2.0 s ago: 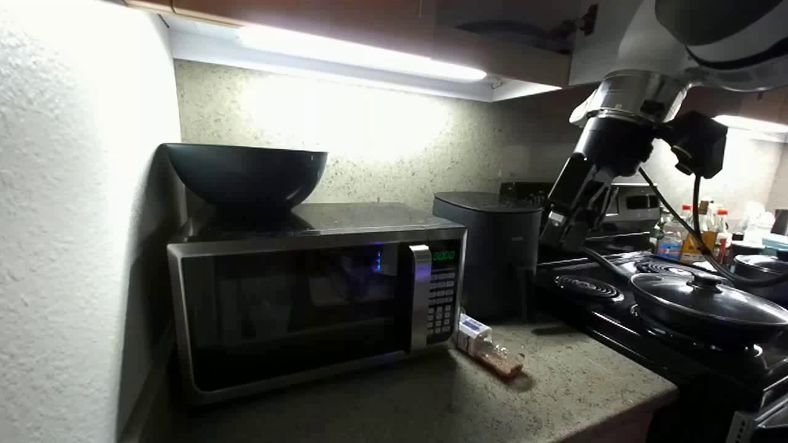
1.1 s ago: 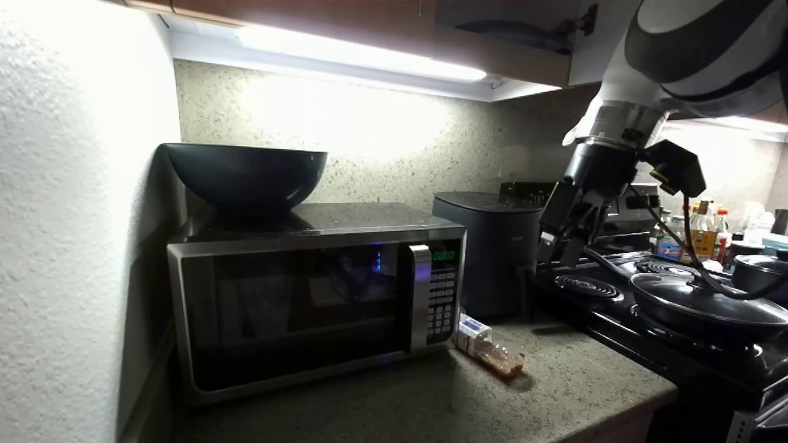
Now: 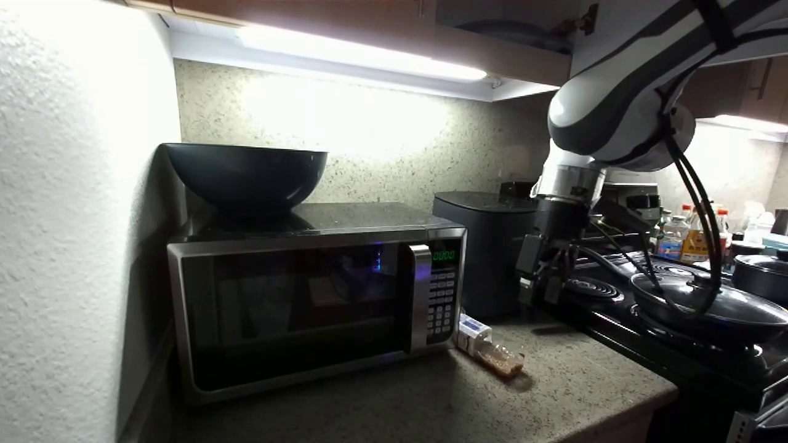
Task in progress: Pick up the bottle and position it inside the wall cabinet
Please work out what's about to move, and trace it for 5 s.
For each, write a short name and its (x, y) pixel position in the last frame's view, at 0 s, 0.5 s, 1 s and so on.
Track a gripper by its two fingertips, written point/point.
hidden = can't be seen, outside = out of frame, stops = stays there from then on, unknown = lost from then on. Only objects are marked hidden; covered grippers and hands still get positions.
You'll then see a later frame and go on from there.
clear bottle with white label and brown contents: (486, 345) (486, 345) (486, 345) (486, 345) (486, 345) (486, 345) (486, 344) (489, 332) (506, 297) (527, 267) (536, 249)
black two-finger gripper: (523, 304)/(550, 304) (516, 314)/(544, 312) (499, 331)/(527, 329) (490, 335)/(517, 332) (484, 341)/(513, 333) (487, 360)/(516, 347) (492, 370)/(514, 358) (495, 359)/(512, 349) (510, 327)/(528, 315) (533, 300)/(550, 285) (541, 285)/(559, 269)

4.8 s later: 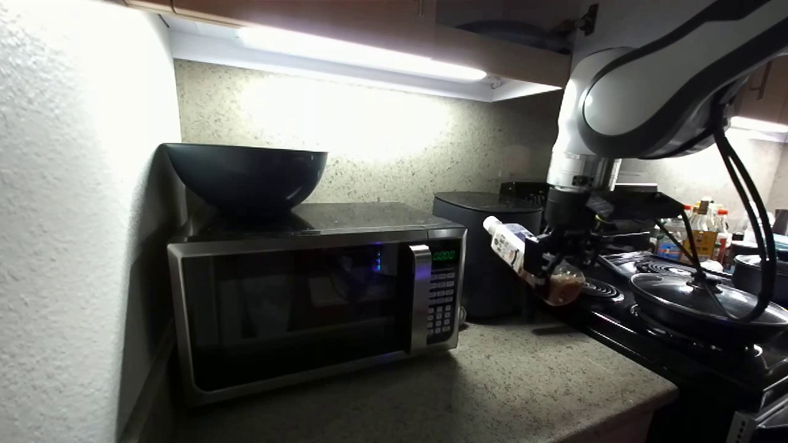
clear bottle with white label and brown contents: (537, 262) (536, 230) (541, 177) (546, 126) (556, 61) (575, 14) hidden hidden hidden hidden hidden
black two-finger gripper: (542, 297)/(559, 281) (541, 268)/(558, 252) (543, 217)/(561, 202) (545, 168)/(565, 153) (557, 109)/(576, 93) (569, 59)/(589, 44) outside outside outside outside outside

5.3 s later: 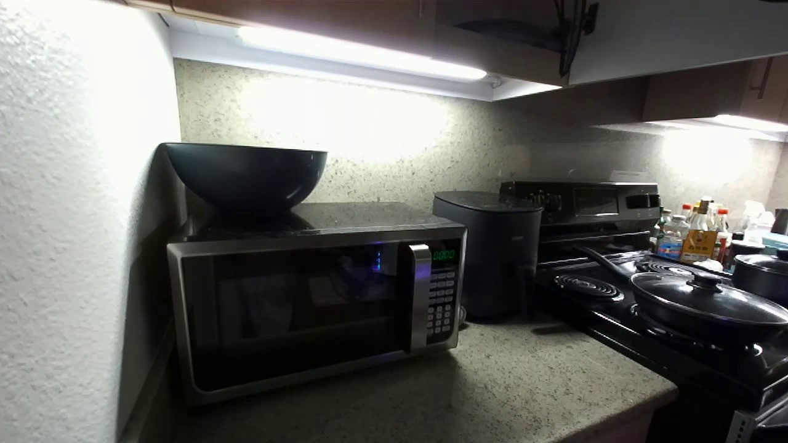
clear bottle with white label and brown contents: hidden (453, 1) (453, 3) (452, 4) (453, 5) (458, 6) (465, 8) (471, 8) stops
black two-finger gripper: outside (445, 18)/(462, 12) (444, 20)/(461, 14) (444, 21)/(461, 15) (443, 22)/(461, 15) (448, 22)/(467, 16) (458, 24)/(476, 18) (470, 26)/(488, 20) (474, 30)/(498, 24) (470, 28)/(507, 23) (465, 23)/(506, 20)

